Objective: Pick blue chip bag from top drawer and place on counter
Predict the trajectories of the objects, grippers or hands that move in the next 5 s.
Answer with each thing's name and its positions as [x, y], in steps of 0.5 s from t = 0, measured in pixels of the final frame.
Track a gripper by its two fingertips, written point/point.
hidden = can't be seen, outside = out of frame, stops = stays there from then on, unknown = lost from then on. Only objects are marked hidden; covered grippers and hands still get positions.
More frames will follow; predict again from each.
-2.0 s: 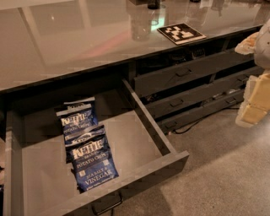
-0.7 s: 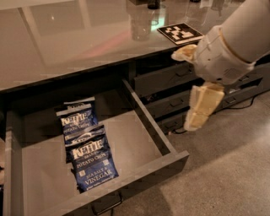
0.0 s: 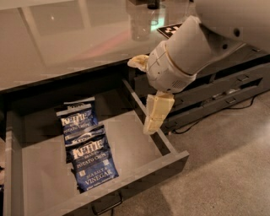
robot gripper: [146, 133]/[128, 64] [132, 141]/[113, 75] [117, 150]/[97, 86] [104, 159]/[85, 98] [93, 169]/[80, 112] [86, 172]/[78, 114] [81, 175]/[79, 117] [78, 176]/[88, 122] [76, 177]/[95, 125] [72, 182]/[104, 136] [72, 184]/[111, 145]

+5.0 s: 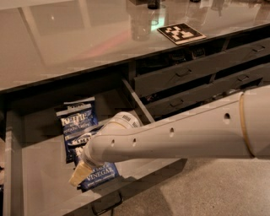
blue Kettle chip bag: [94, 162] [96, 163] [90, 166] [81, 170] [66, 172] [72, 171] [84, 166] [85, 159] [89, 157] [87, 155] [84, 152]
robot gripper: [72, 184]/[111, 145] [79, 179]/[104, 158] [81, 175]/[94, 163] [75, 173]/[84, 165] [61, 175]/[70, 165] [67, 174]/[75, 164] [80, 170]/[88, 156] [82, 164]/[89, 149] [86, 161]/[94, 146] [84, 160]/[93, 145] [80, 157]/[89, 143]

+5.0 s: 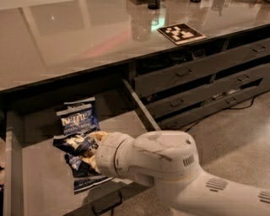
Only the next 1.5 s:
blue Kettle chip bag: [84, 152] [90, 135] [126, 114] [156, 100]
robot gripper: [80, 157]/[89, 143] [85, 138]/[94, 124] [119, 119]/[131, 99] [148, 107]/[161, 82]

